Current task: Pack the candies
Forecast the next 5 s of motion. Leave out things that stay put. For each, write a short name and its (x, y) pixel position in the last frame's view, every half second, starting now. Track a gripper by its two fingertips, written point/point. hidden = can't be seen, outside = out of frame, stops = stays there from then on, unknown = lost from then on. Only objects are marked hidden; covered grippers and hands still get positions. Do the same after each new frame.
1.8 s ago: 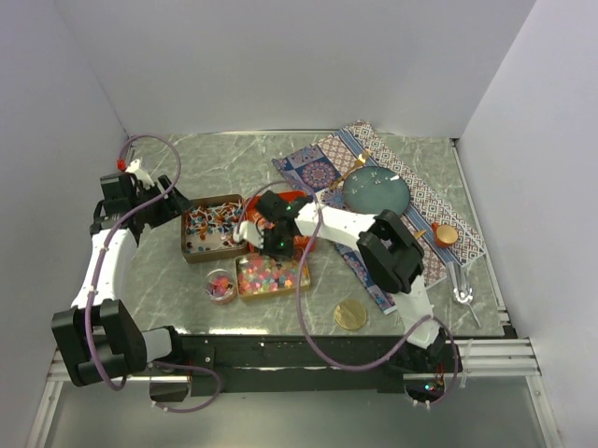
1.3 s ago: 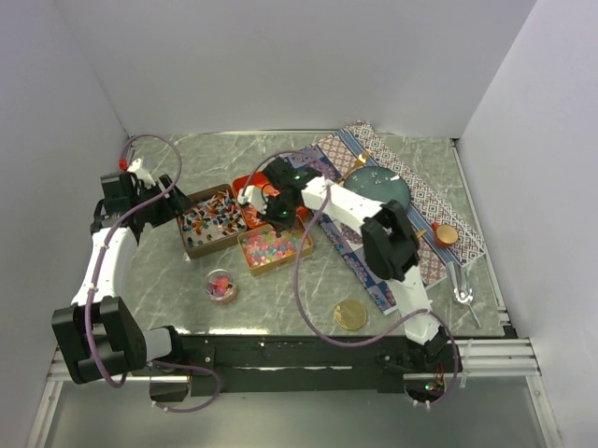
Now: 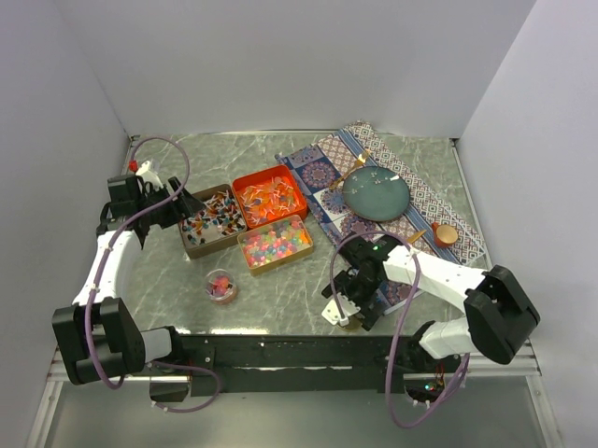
clear candy jar: (221, 287) (221, 287) (221, 287) (221, 287) (221, 287) (224, 287) (229, 287) (246, 285) (259, 289) (272, 296) (271, 296)
round gold lid: (350, 315) (350, 315) (350, 315) (350, 315) (347, 304) (340, 277) (334, 244) (333, 239) (327, 254) (313, 282) (289, 289)
robot's left gripper: (187, 213)/(204, 205) (186, 214)/(204, 206) (186, 214)/(203, 206) (186, 216)/(203, 208) (185, 223)/(203, 214) (192, 268)/(194, 266) (211, 293)/(211, 293) (230, 278)/(230, 278) (255, 279)/(255, 279) (240, 263)/(253, 257) (206, 242)/(219, 231)
robot's right gripper: (363, 318)/(337, 297) (362, 325)/(337, 304) (360, 332)/(334, 311) (359, 331)/(335, 308) (360, 327)/(340, 304) (337, 284)/(331, 255) (322, 252)/(323, 221) (325, 254)/(327, 224) (324, 259)/(324, 229) (307, 297)/(299, 266) (274, 309)/(261, 281)

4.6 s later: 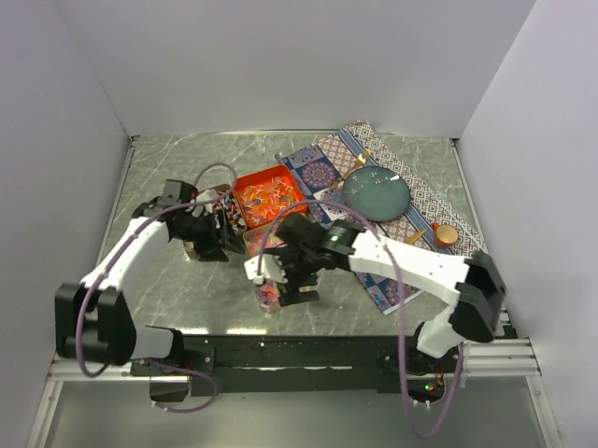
round gold lid: (300, 287) (285, 290) (271, 293) (270, 289) (273, 289) stops
robot's left gripper: (229, 259)/(244, 251) (199, 242)/(212, 230) (202, 248)/(214, 236) (202, 247)/(214, 236) (203, 247)/(215, 235) (234, 263)/(234, 263) (257, 271)/(257, 271) (267, 281)/(267, 281) (270, 278)/(270, 278) (235, 229)/(250, 222) (208, 229)/(231, 232)
robot's right gripper: (294, 301)/(284, 271) (274, 308)/(262, 281) (274, 306)/(262, 278) (275, 302)/(265, 276) (276, 306)/(265, 277) (280, 307)/(276, 277) (280, 304)/(277, 274) (279, 304)/(277, 273) (309, 291)/(308, 259) (266, 280)/(266, 280) (271, 291)/(271, 291)

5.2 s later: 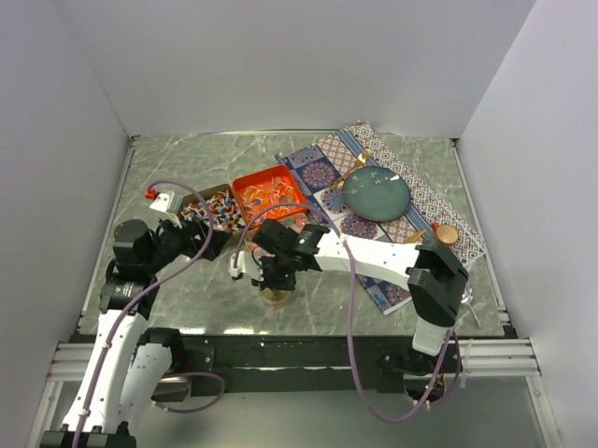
clear candy jar: (276, 294) (276, 294) (280, 292) (283, 291) (286, 290) (308, 290) (324, 288) (329, 288) (326, 286) (326, 284) (332, 280)
round gold lid: (276, 291) (276, 291) (280, 287) (283, 287) (286, 287) (308, 286) (325, 285) (330, 284) (326, 282) (326, 280) (332, 276)
robot's left gripper: (206, 225)/(230, 232) (211, 229)/(234, 241) (231, 258)/(240, 288) (263, 284)/(256, 316) (270, 281)/(273, 308) (302, 274)/(307, 300) (309, 284)/(320, 312) (326, 278)/(339, 305) (317, 275)/(331, 301) (319, 275)/(332, 296) (323, 273)/(337, 293)
robot's right gripper: (273, 290)/(273, 290) (276, 289)/(276, 289) (308, 217)/(312, 208) (353, 201)/(380, 180) (351, 202)/(377, 182) (354, 206)/(380, 186) (364, 227)/(387, 206) (352, 264)/(355, 238) (331, 272)/(329, 257) (312, 279)/(312, 276) (319, 272)/(319, 272)

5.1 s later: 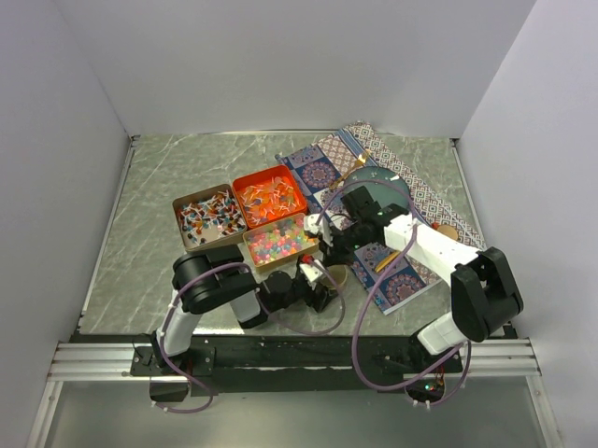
clear candy jar: (334, 279) (339, 281) (342, 281) (345, 282) (348, 284) stops
round gold lid: (334, 275) (340, 277) (343, 277) (346, 278) (348, 282) stops
robot's left gripper: (325, 272)/(339, 292) (330, 274)/(345, 295) (333, 275)/(348, 296) (336, 276)/(349, 298) (339, 280)/(351, 303) stops
robot's right gripper: (322, 265)/(322, 265) (329, 266)/(329, 266) (355, 264)/(354, 248) (363, 281)/(346, 252) (358, 293)/(334, 269) (363, 295)/(342, 269) (371, 297)/(354, 269) (376, 298)/(363, 267) (367, 292)/(348, 265) (359, 296)/(340, 273) (356, 300)/(341, 273)

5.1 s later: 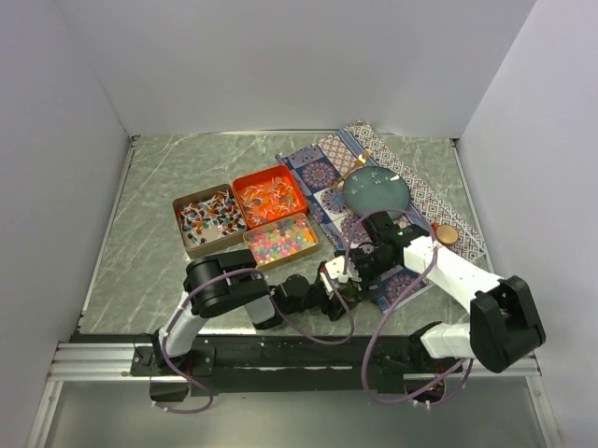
robot's right gripper: (353, 301)/(341, 274) (348, 302)/(342, 273) (347, 302)/(342, 273) (367, 301)/(360, 271) (381, 303)/(374, 273) (364, 291)/(357, 260) (357, 288)/(341, 262) (362, 298)/(344, 272) (397, 317)/(382, 289) (375, 284)/(362, 253) (364, 299)/(342, 273)

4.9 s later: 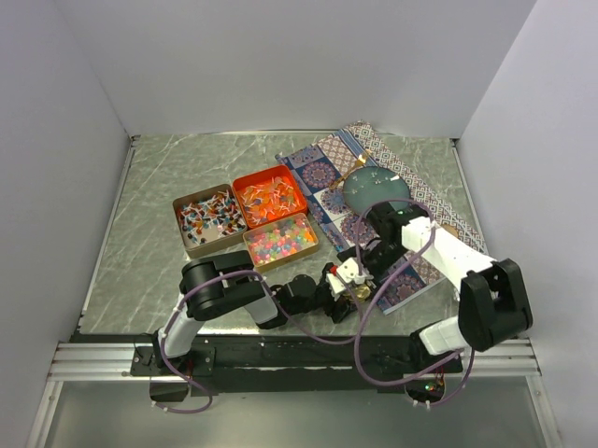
robot's left gripper: (346, 285)/(356, 308) (346, 285)/(356, 309) (346, 285)/(356, 308) (344, 285)/(355, 309) (345, 285)/(356, 309) (346, 283)/(357, 306) (347, 282)/(358, 306) (341, 280)/(353, 307) (332, 286)/(343, 314) (304, 247)/(320, 273) (209, 121)/(244, 121)
robot's right gripper: (364, 299)/(343, 273) (361, 300)/(341, 277) (357, 304)/(343, 277) (352, 306)/(342, 276) (355, 307)/(348, 276) (383, 310)/(378, 280) (396, 298)/(395, 268) (356, 274)/(356, 274) (350, 287)/(350, 287) (348, 226)/(365, 199) (401, 185)/(438, 183)

